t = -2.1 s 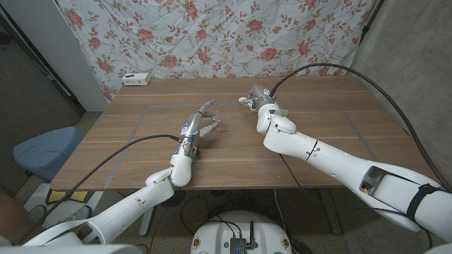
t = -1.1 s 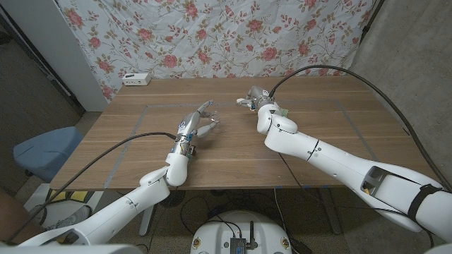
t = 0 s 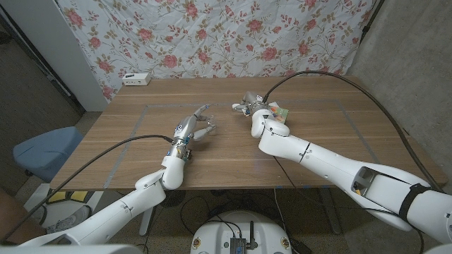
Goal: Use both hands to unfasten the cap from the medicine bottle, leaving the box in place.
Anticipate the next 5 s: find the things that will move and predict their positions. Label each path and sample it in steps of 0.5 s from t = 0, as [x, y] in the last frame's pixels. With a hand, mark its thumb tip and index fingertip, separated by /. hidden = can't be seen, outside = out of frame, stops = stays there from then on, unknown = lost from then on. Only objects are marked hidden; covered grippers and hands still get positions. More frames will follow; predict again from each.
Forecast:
white bottle cap: [236, 107] [234, 107] [233, 108] [232, 109] [230, 111] [230, 112] [230, 113] [230, 113] [230, 114] [229, 115] [227, 117]
left robot hand: [215, 126]/[209, 105] [214, 128]/[208, 107] [213, 130]/[207, 109] [213, 131]/[206, 109] [212, 131]/[205, 110] [211, 132]/[204, 111] [211, 132]/[203, 111] [212, 132]/[203, 110] [213, 131]/[202, 109] [212, 128]/[201, 107] [211, 124]/[199, 105]
right robot hand: [233, 109]/[239, 104] [232, 109]/[238, 104] [230, 109]/[237, 105] [229, 111]/[235, 106] [227, 112]/[234, 108] [227, 114]/[234, 109] [227, 114]/[234, 110] [228, 114]/[234, 110] [228, 115]/[234, 110] [227, 116]/[234, 110] [225, 116]/[234, 110]

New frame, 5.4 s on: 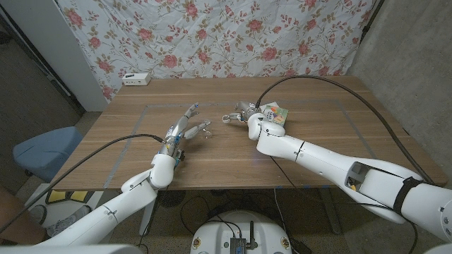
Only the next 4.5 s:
left robot hand: [210, 121]/[198, 104] [207, 116]/[196, 101] [203, 111]/[194, 99] [199, 106]/[191, 96] [195, 101]/[188, 93] [193, 97]/[187, 90] [194, 95]/[188, 90] stops
right robot hand: [223, 117]/[234, 110] [223, 115]/[234, 105] [224, 110]/[233, 98] [225, 104]/[235, 92] [228, 98]/[239, 85] [237, 90]/[249, 79] [250, 83]/[264, 76] [263, 76]/[277, 76] [274, 74]/[281, 83] [284, 73]/[285, 87]

